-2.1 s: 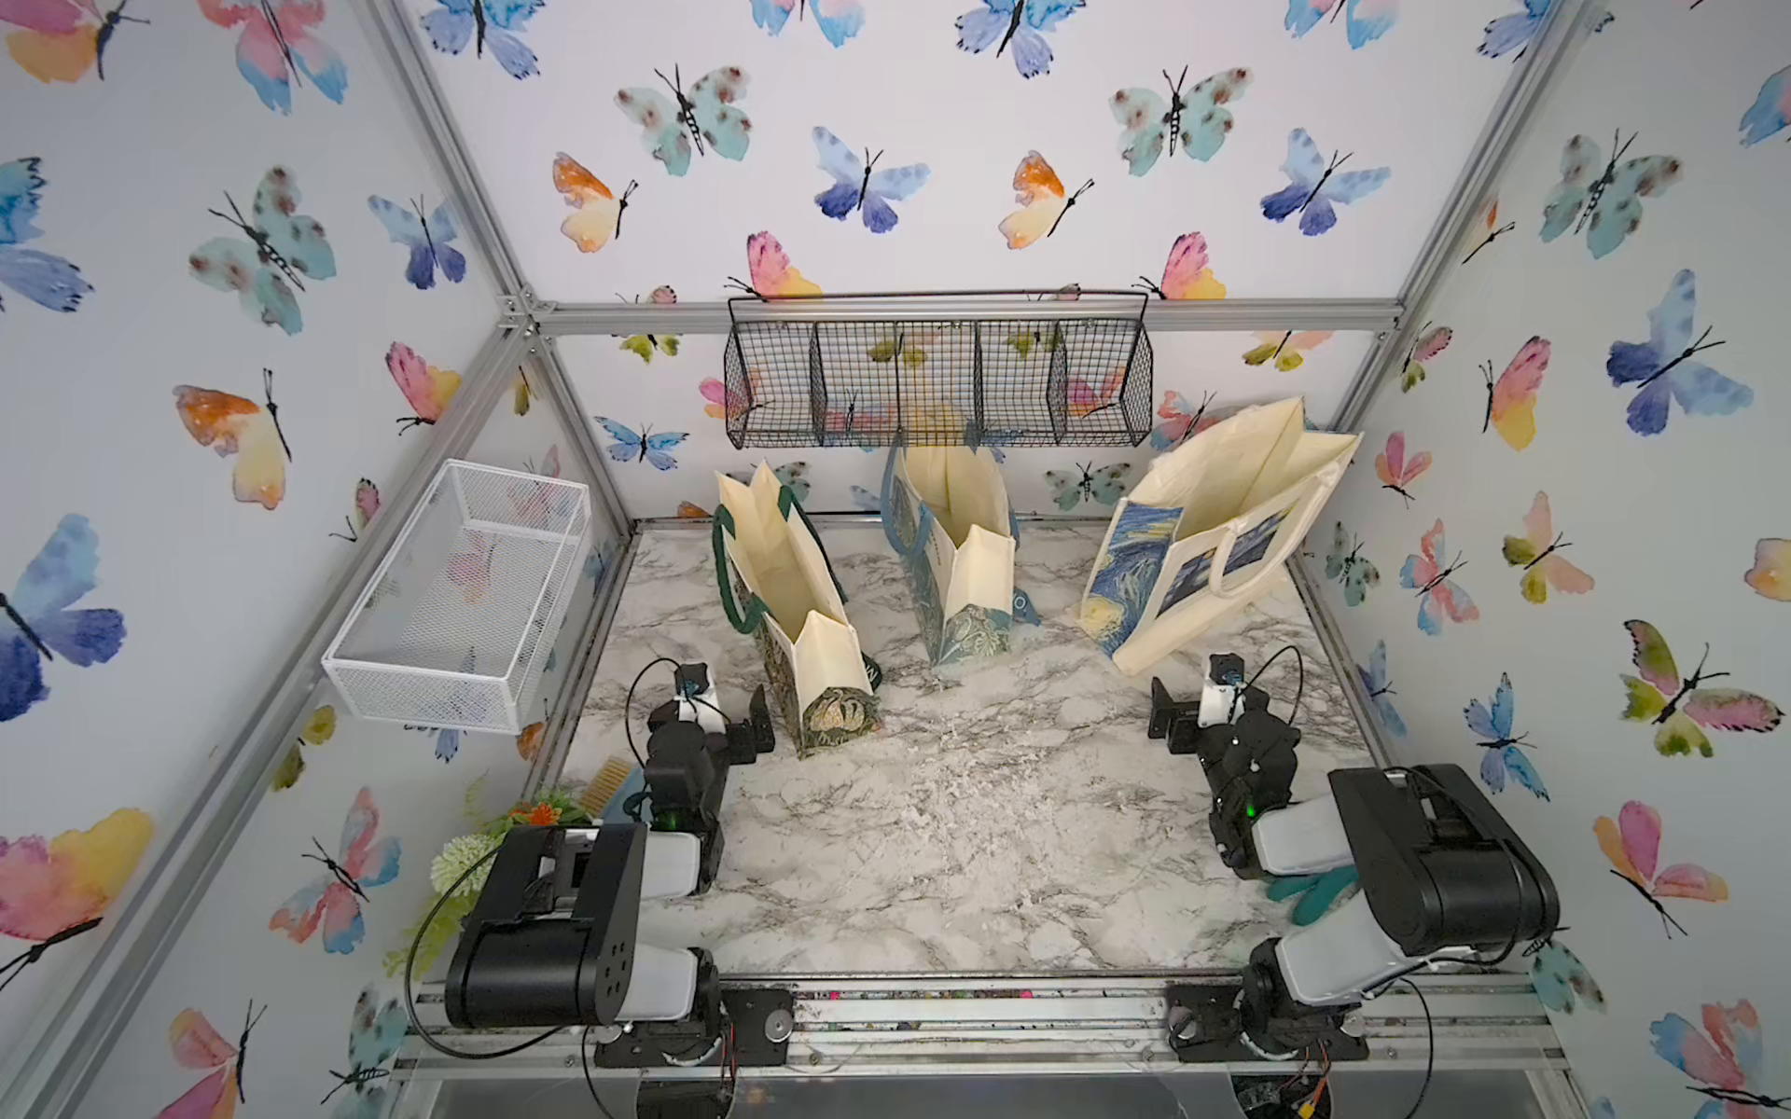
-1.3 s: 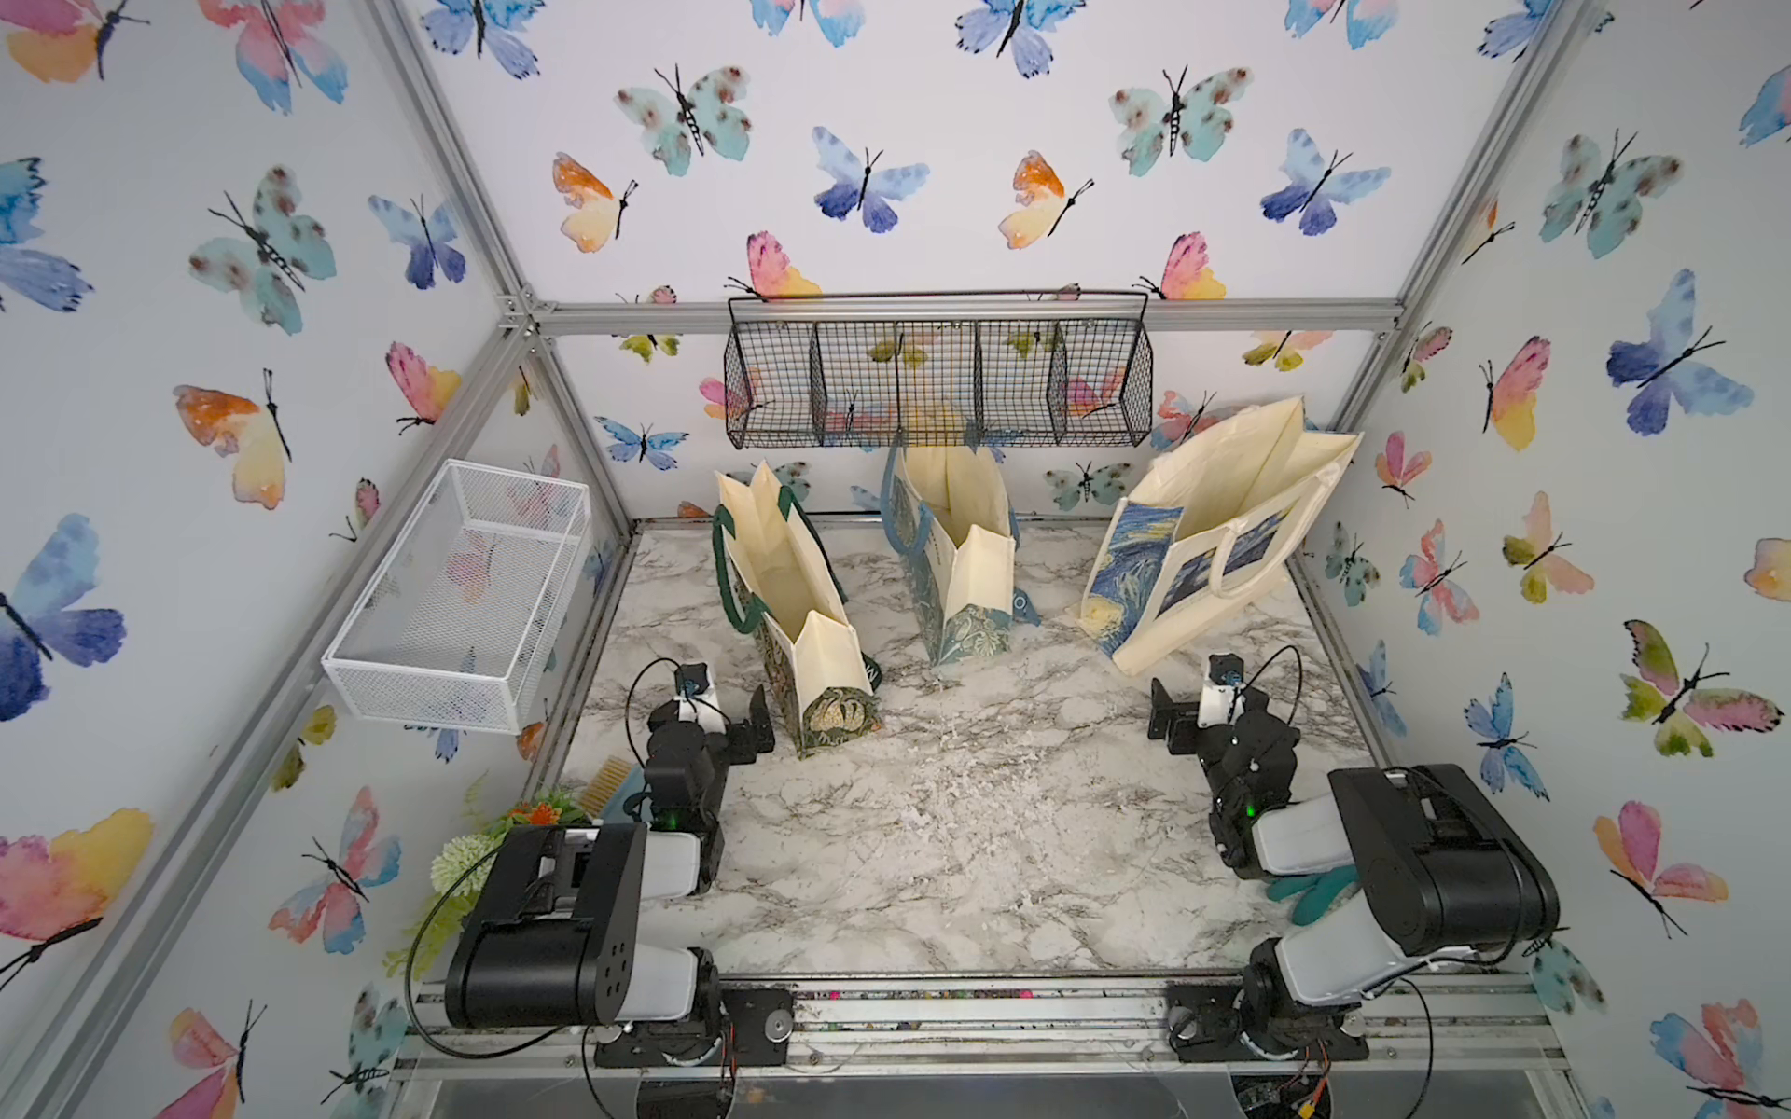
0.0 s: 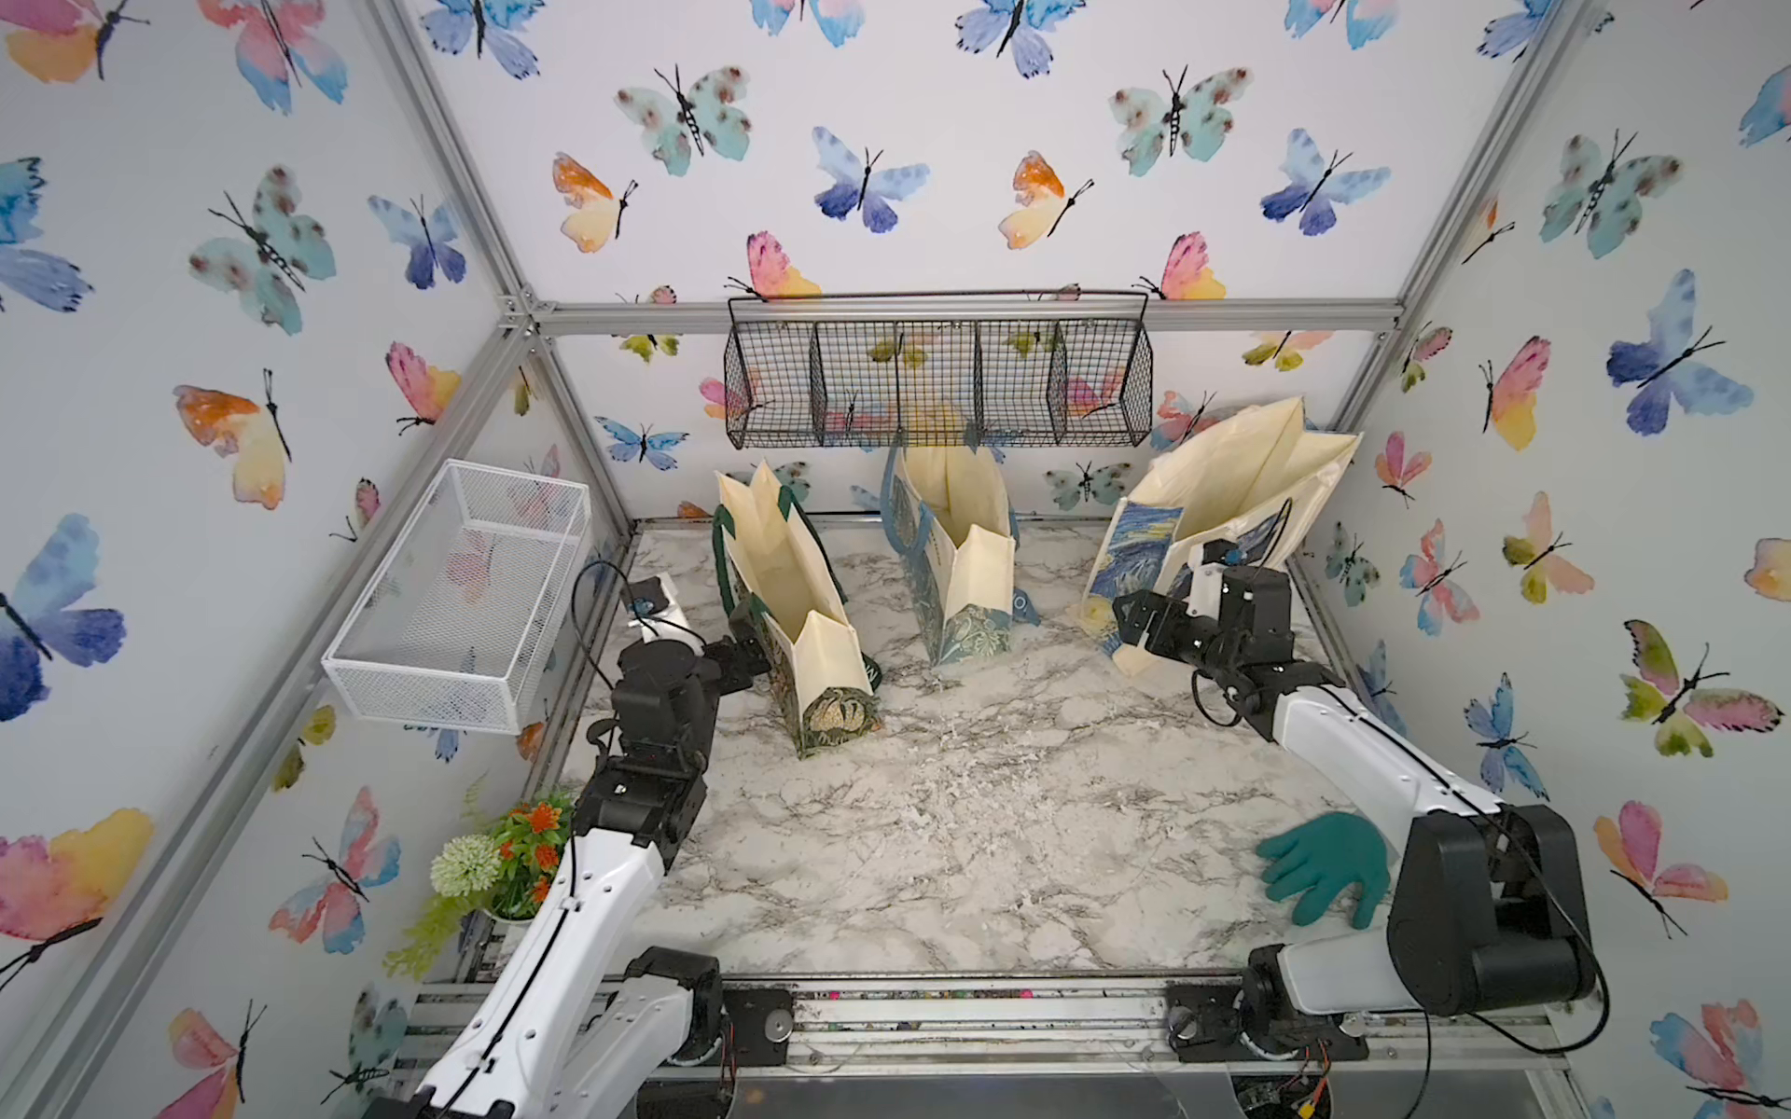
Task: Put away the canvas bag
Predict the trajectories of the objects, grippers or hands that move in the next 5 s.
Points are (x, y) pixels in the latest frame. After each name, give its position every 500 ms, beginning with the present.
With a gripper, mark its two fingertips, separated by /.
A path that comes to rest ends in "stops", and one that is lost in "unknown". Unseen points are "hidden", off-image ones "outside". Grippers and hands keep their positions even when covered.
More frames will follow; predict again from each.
cream floral canvas bag with green handles: (795, 615) (795, 615) (794, 615) (804, 629) (865, 693) (935, 747) stops
robot's left gripper: (674, 627)/(749, 606) (749, 669)/(817, 672) (755, 643)/(805, 639) (777, 647)/(782, 647) (891, 730)/(903, 733) (1001, 779)/(1029, 805) (739, 621)/(782, 611) (782, 646)/(805, 638) (796, 646)/(820, 637) stops
robot's right gripper: (1123, 599)/(1177, 618) (1043, 616)/(1098, 620) (1023, 638)/(1077, 637) (1009, 626)/(1063, 620) (997, 554)/(1052, 542) (989, 567)/(1042, 554) (932, 568)/(979, 545) (857, 608)/(900, 580) (822, 625)/(865, 596) (816, 648)/(851, 621) (828, 648)/(856, 625)

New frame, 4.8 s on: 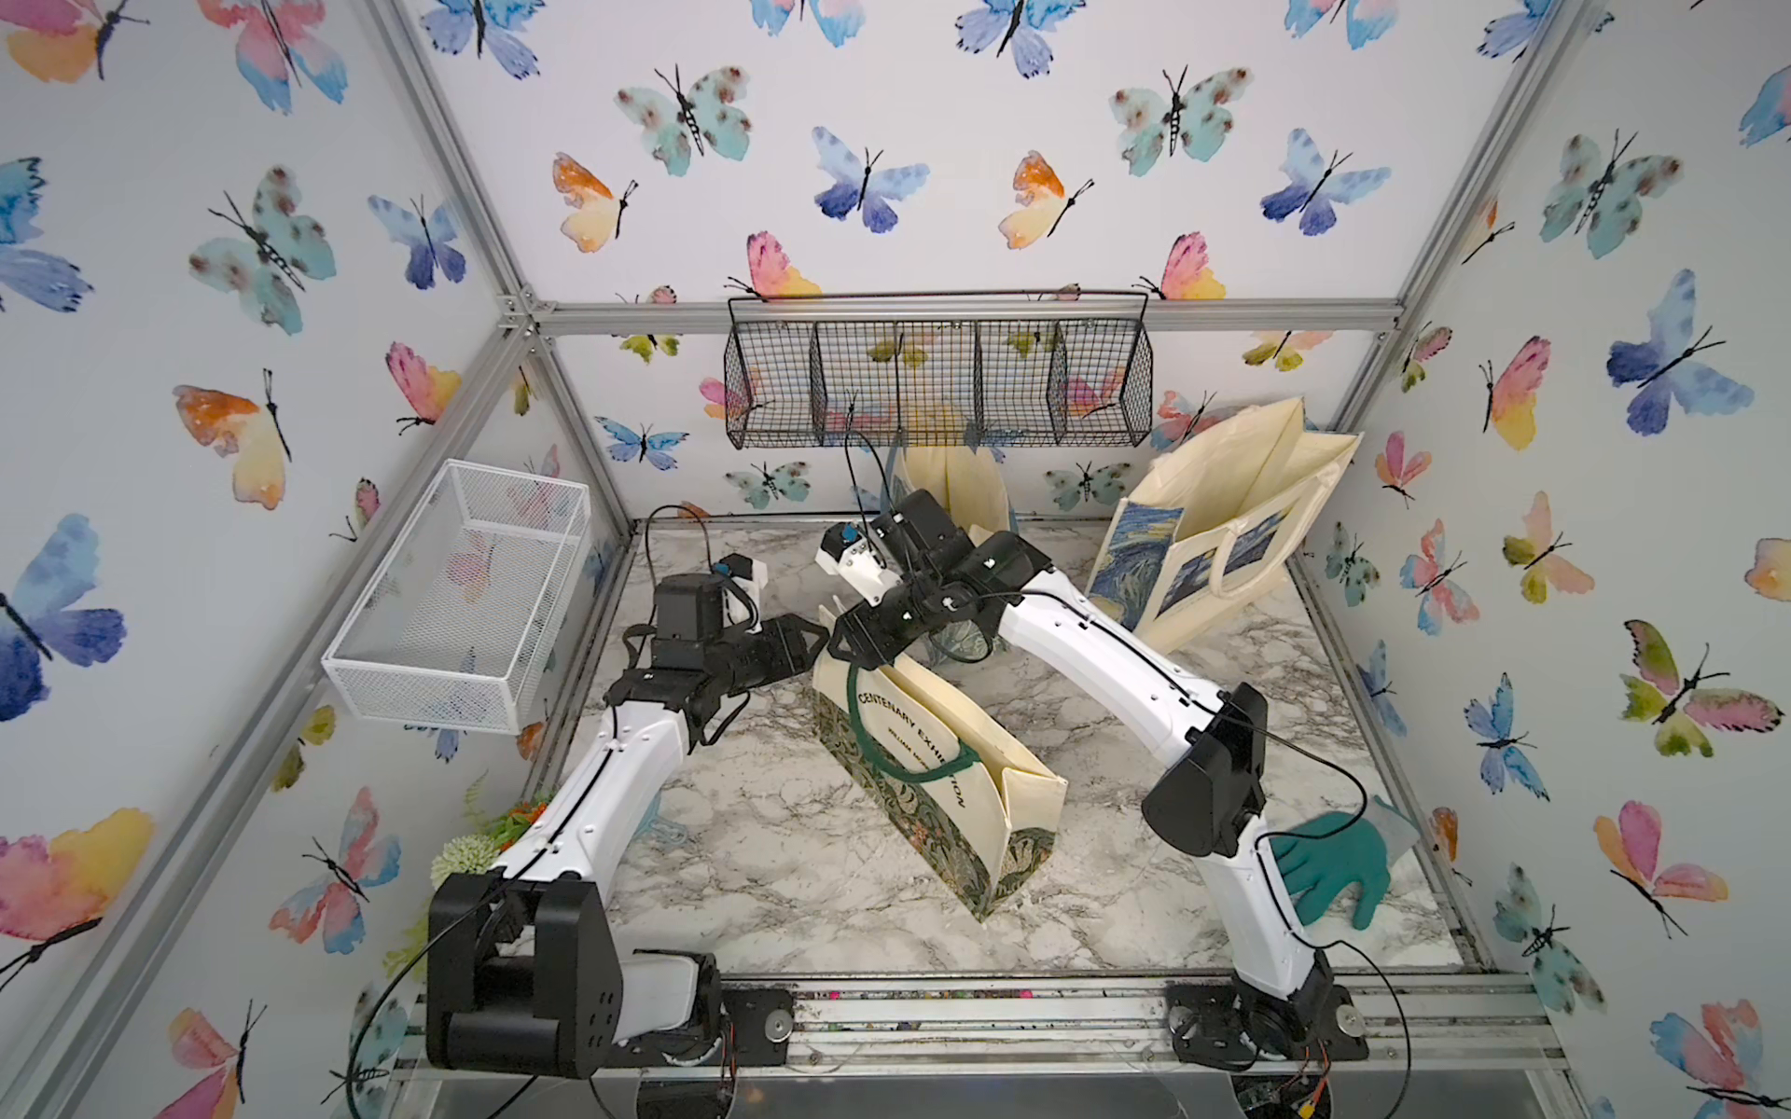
cream floral canvas bag with green handles: (935, 758) (937, 764) (951, 770) (981, 801) (1011, 838) (1015, 807) (1027, 790) (1034, 801) (1032, 823) stops
robot's left gripper: (801, 641)/(826, 633) (804, 640)/(829, 632) (797, 638)/(831, 628) (840, 630)/(872, 642) (885, 650)/(897, 685) (908, 683)/(913, 705) (917, 678)/(919, 683) (921, 693)/(923, 697) (929, 694)/(930, 698) (921, 684)/(931, 714) (921, 670)/(937, 726)
robot's right gripper: (826, 646)/(854, 625) (832, 653)/(857, 631) (845, 645)/(850, 639) (927, 683)/(930, 678) (910, 732)/(911, 726) (917, 707)/(918, 701) (940, 679)/(942, 674) (939, 703)/(941, 698) (922, 727)/(923, 723) stops

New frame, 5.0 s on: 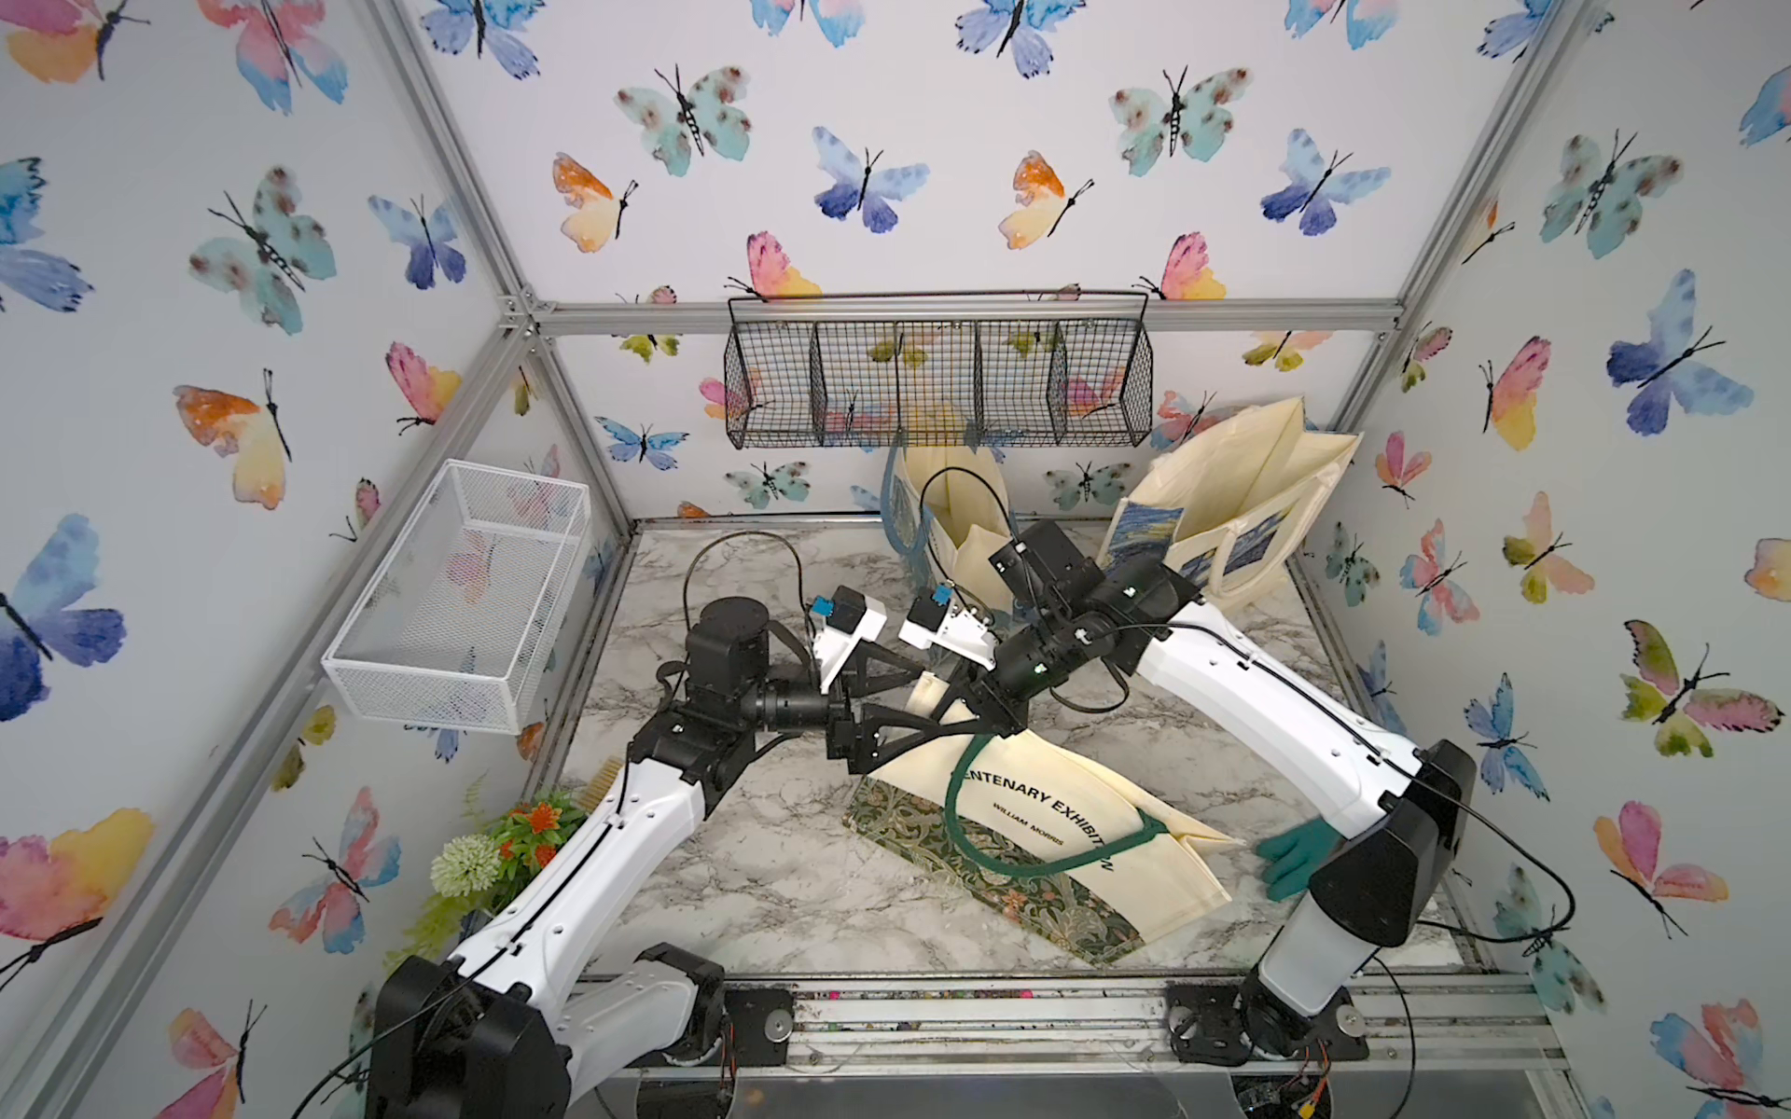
cream floral canvas bag with green handles: (1033, 825) (1023, 818) (1021, 768) (1026, 771) (1040, 753) (1065, 714) (1086, 683) (1086, 686) (1086, 691) (1091, 692) (1079, 704)
robot's left gripper: (921, 669)/(937, 725) (922, 674)/(941, 717) (952, 685)/(962, 717) (949, 695)/(956, 711) stops
robot's right gripper: (925, 729)/(927, 725) (920, 724)/(922, 720) (939, 657)/(941, 653) (944, 654)/(947, 650) (957, 635)/(960, 631) (986, 599)/(990, 596) (1001, 572)/(1005, 569) (1002, 574)/(1007, 571) (1003, 577)/(1008, 574) stops

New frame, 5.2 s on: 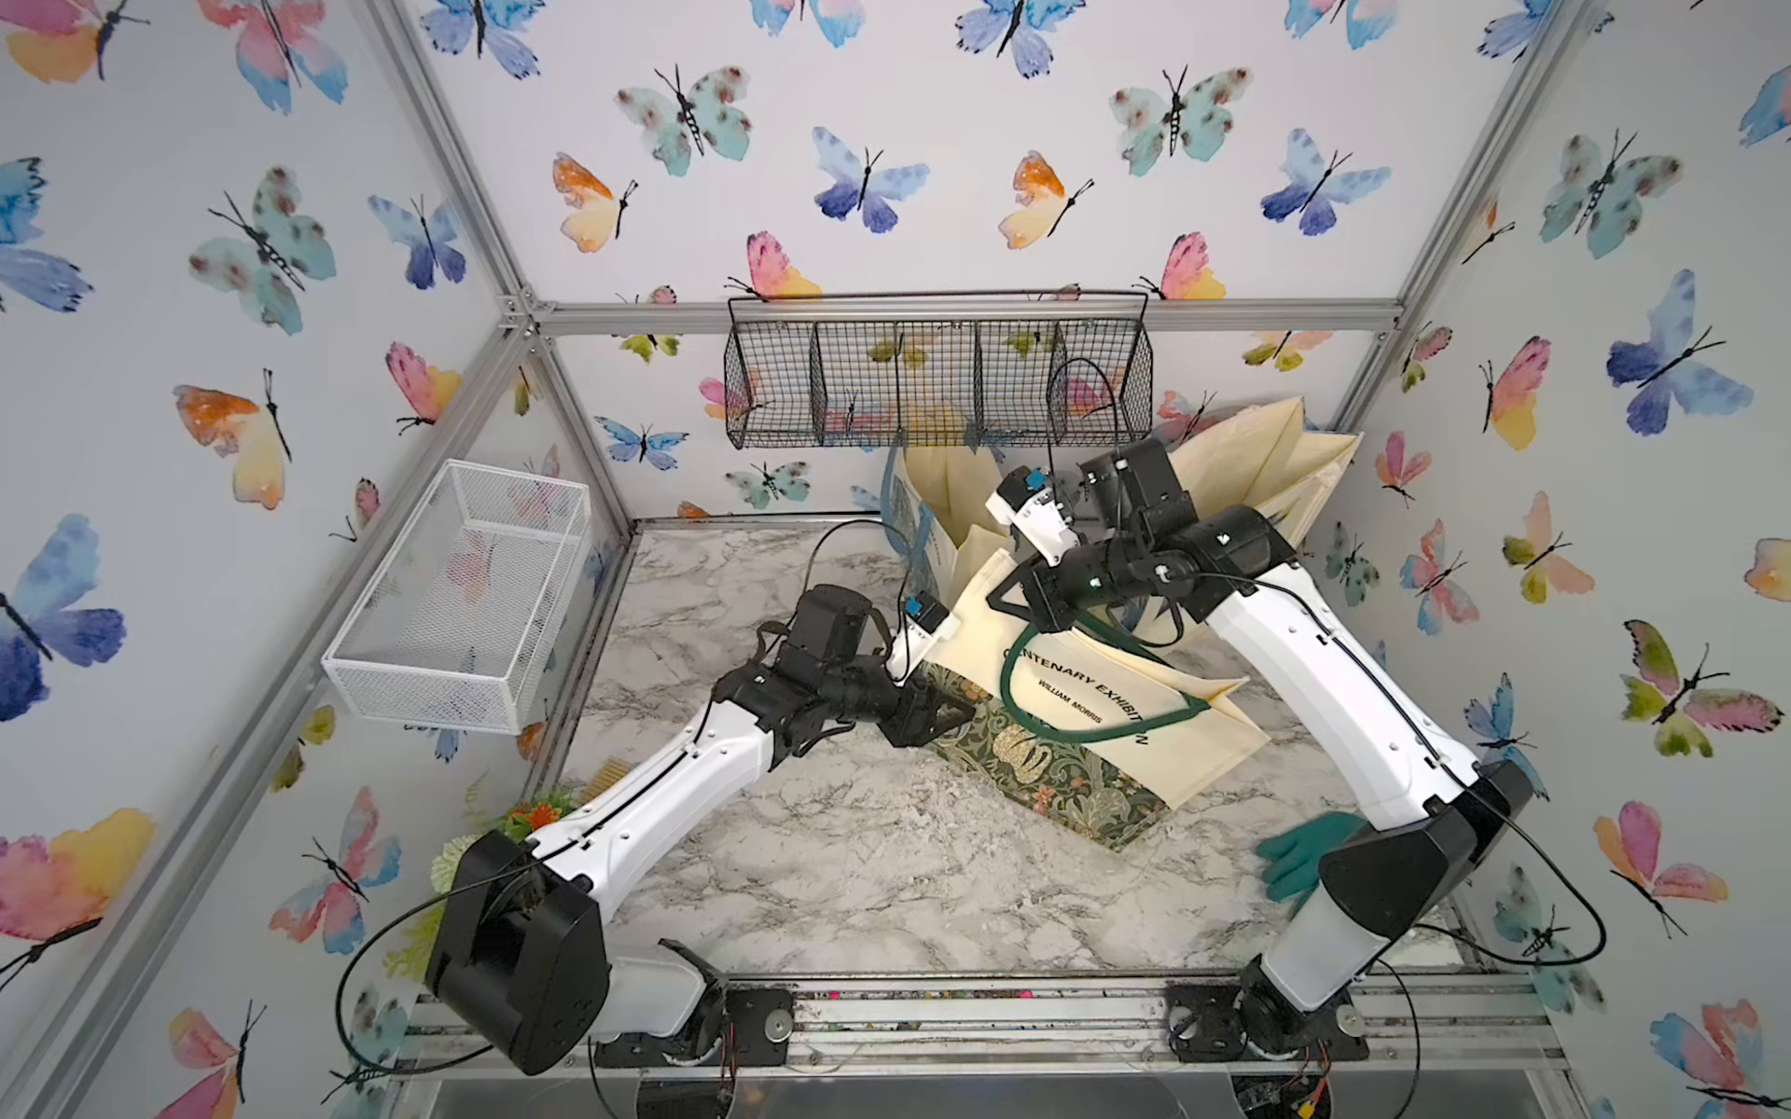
cream floral canvas bag with green handles: (1075, 708) (1049, 725) (1026, 721) (1009, 716) (1017, 729) (1027, 781) (1014, 792) (1006, 783) (1000, 770) (988, 780) (971, 805)
robot's left gripper: (954, 691)/(974, 712) (952, 683)/(956, 686) (919, 688)/(922, 690) (914, 683)/(916, 685) (911, 664)/(926, 685) (923, 641)/(934, 670) (935, 654)/(939, 671) (936, 654)/(940, 672) (937, 656)/(941, 671) (943, 654)/(945, 659) (924, 673)/(927, 681)
robot's right gripper: (990, 598)/(994, 595) (962, 623)/(966, 620) (939, 673)/(952, 656) (958, 688)/(974, 666) (977, 682)/(980, 677) (976, 712)/(979, 708) (953, 724)/(957, 719) (957, 701)/(962, 696) (946, 697)/(950, 692) (946, 702)/(950, 697) (930, 725)/(933, 721)

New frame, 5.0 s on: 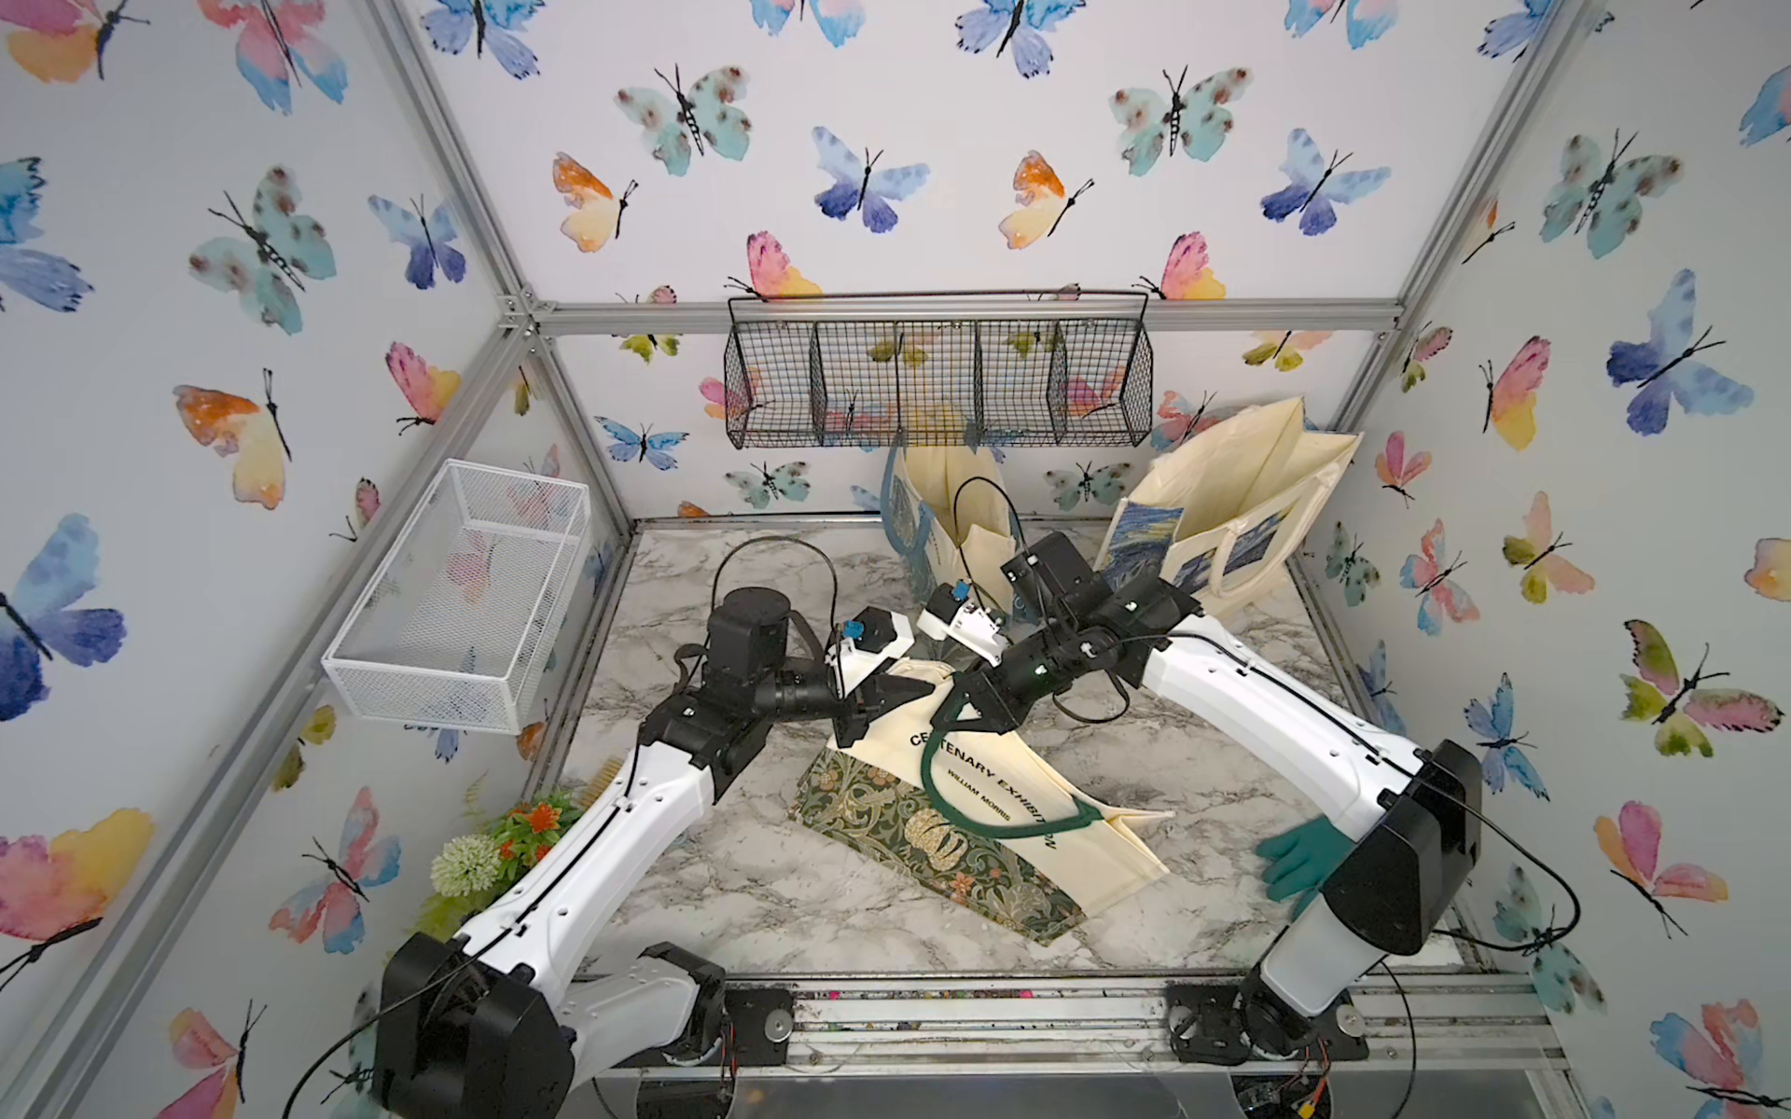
cream floral canvas bag with green handles: (974, 806) (937, 795) (918, 784) (906, 778) (898, 778) (895, 775) (893, 761) (892, 761) (890, 758) (888, 759) (871, 763)
robot's left gripper: (927, 674)/(930, 681) (893, 661)/(893, 669) (896, 649)/(895, 656) (890, 637)/(891, 644) (891, 635)/(892, 642) (892, 640)/(893, 647) (881, 626)/(883, 632) (879, 622)/(881, 628) (878, 623)/(880, 629) (881, 615)/(883, 624) (832, 499)/(847, 511)
robot's right gripper: (931, 725)/(935, 721) (915, 743)/(922, 728) (941, 776)/(955, 758) (964, 819)/(982, 798) (958, 830)/(988, 797) (955, 837)/(992, 803) (990, 835)/(1038, 796) (975, 838)/(1024, 793) (944, 840)/(977, 807) (966, 823)/(970, 819) (932, 846)/(934, 841)

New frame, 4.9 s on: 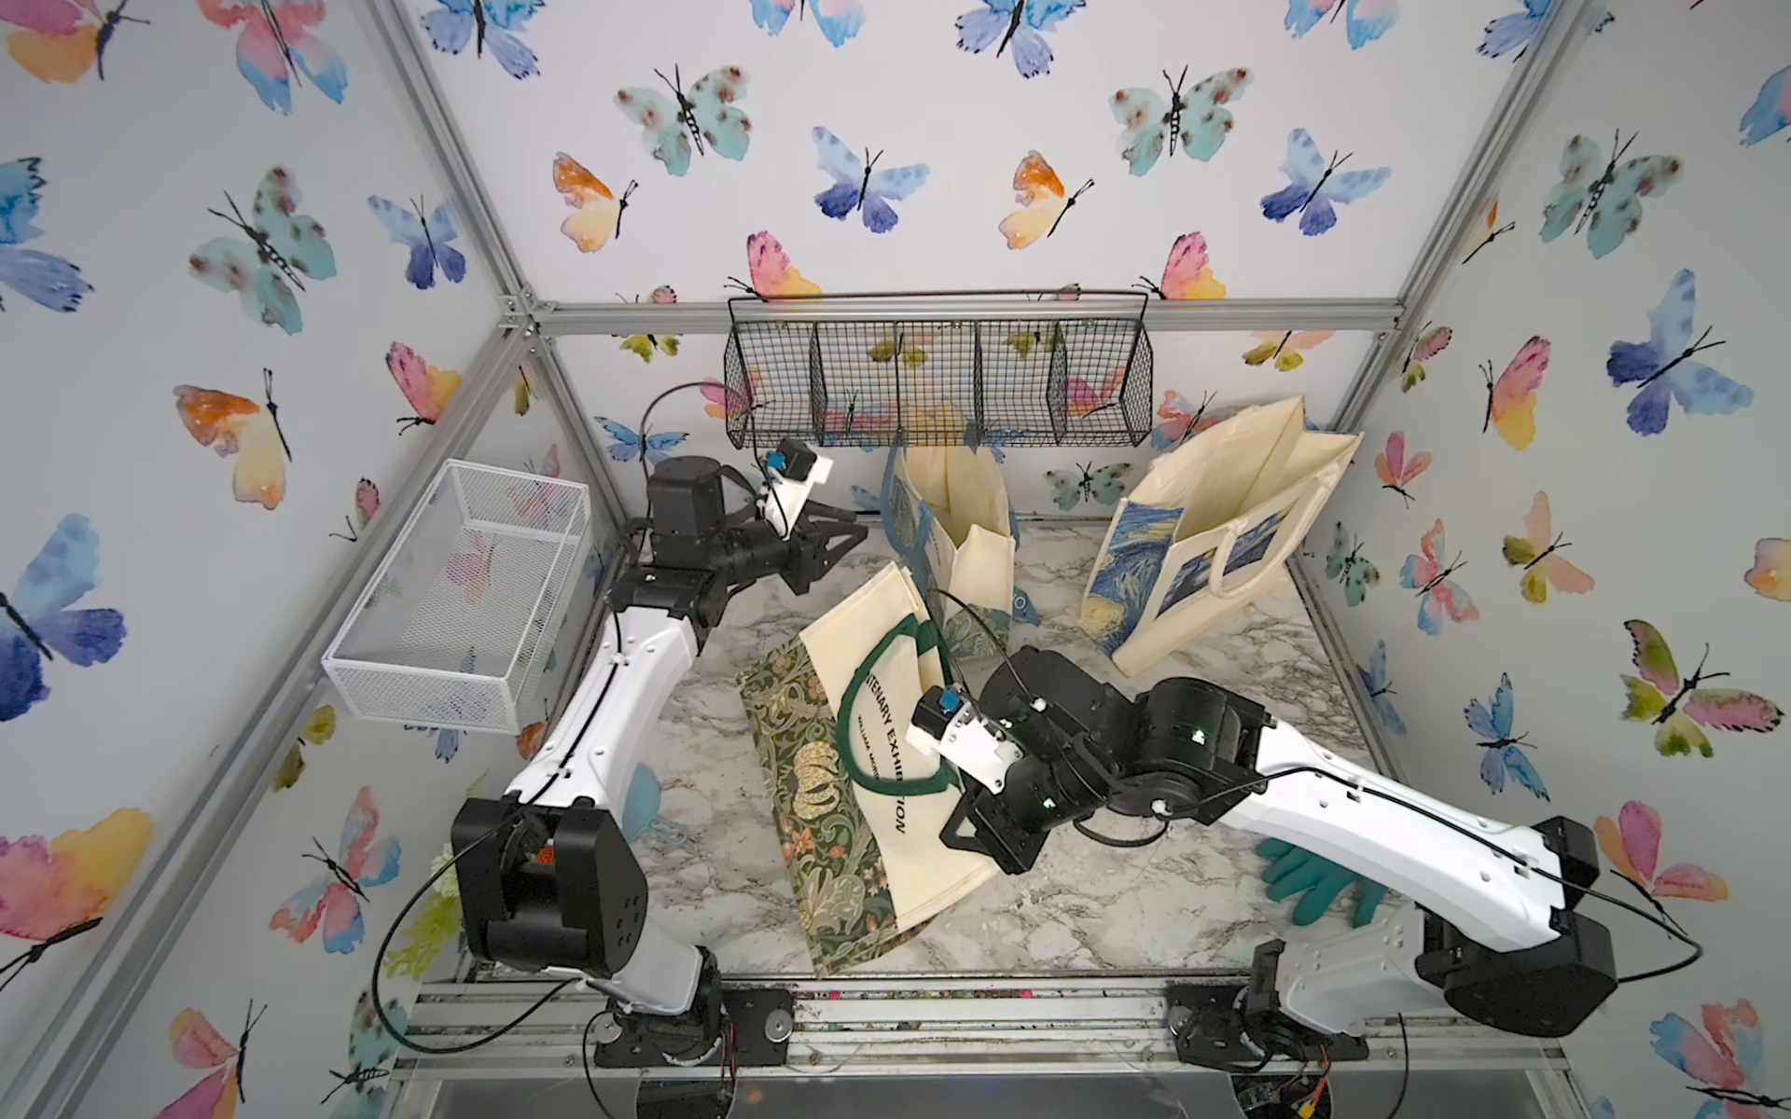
cream floral canvas bag with green handles: (873, 767) (856, 739) (848, 740) (826, 702) (806, 703) (807, 708) (813, 710) (814, 717) (828, 705) (844, 677) (848, 656)
robot's left gripper: (846, 514)/(859, 527) (814, 492)/(847, 512) (843, 558)/(881, 592) (877, 658)/(923, 712) (835, 682)/(879, 721) (843, 695)/(847, 698) (843, 698)/(847, 702) (826, 685)/(869, 725) (832, 694)/(849, 708) stops
robot's right gripper: (938, 840)/(941, 835) (930, 803)/(933, 800) (903, 731)/(907, 732) (868, 672)/(871, 674) (859, 662)/(862, 665) (858, 659)/(862, 664) (875, 679)/(877, 682) (872, 681)/(874, 685) (873, 656)/(875, 660) (872, 611)/(873, 615) (850, 576)/(851, 581)

